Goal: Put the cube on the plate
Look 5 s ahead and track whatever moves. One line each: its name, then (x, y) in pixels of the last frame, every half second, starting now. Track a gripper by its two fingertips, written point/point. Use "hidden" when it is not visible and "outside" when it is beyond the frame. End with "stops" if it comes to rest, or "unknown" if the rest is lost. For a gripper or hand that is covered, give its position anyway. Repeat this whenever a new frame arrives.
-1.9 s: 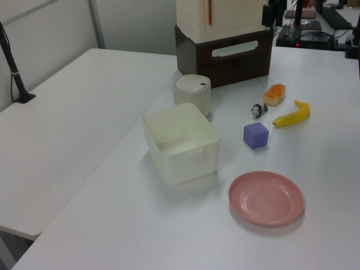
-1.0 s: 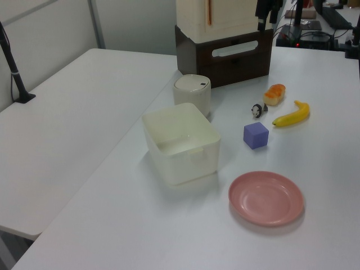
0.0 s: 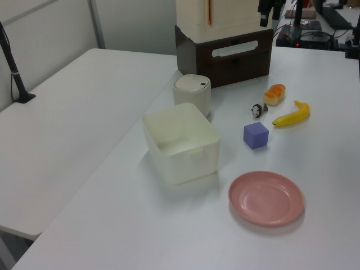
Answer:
purple cube: (256, 136) (256, 136) (256, 136) (256, 136) (256, 136) (256, 136) (256, 136) (256, 136) (255, 135) (254, 134) (246, 136)
gripper: (276, 20)/(264, 27) (277, 23)/(267, 30) (271, 51)/(266, 61) (270, 61)/(265, 72) (259, 86)/(257, 100) (266, 107)/(269, 124) (260, 115)/(265, 133) (262, 119)/(269, 139) (260, 123)/(267, 142) (260, 125)/(265, 142) (262, 133)/(263, 137)

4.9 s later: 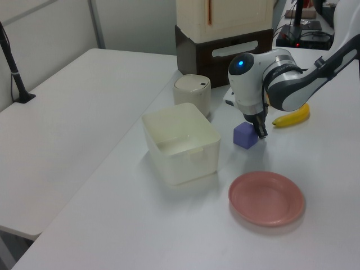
purple cube: (246, 136) (243, 136) (243, 136) (243, 136) (243, 136) (243, 136) (243, 136) (244, 135) (245, 134) (247, 130) (257, 139)
gripper: (262, 132)/(264, 138) (262, 135)/(263, 135) (269, 111)/(270, 114) (252, 92)/(250, 111) (248, 109)/(235, 126) (254, 118)/(238, 135) (255, 119)/(240, 135) (257, 126)/(242, 142) (255, 131)/(245, 142) (255, 129)/(247, 140) (266, 131)/(260, 145)

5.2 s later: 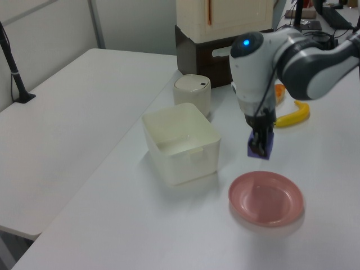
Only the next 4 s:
purple cube: (260, 144) (271, 171) (278, 187) stops
gripper: (269, 140)/(263, 154) (280, 166)/(273, 182) (282, 162)/(271, 188) (278, 156)/(266, 181) (264, 102)/(251, 123) (268, 49)/(257, 65) (286, 10)/(277, 22) (294, 5)/(285, 14) (285, 12)/(275, 20)

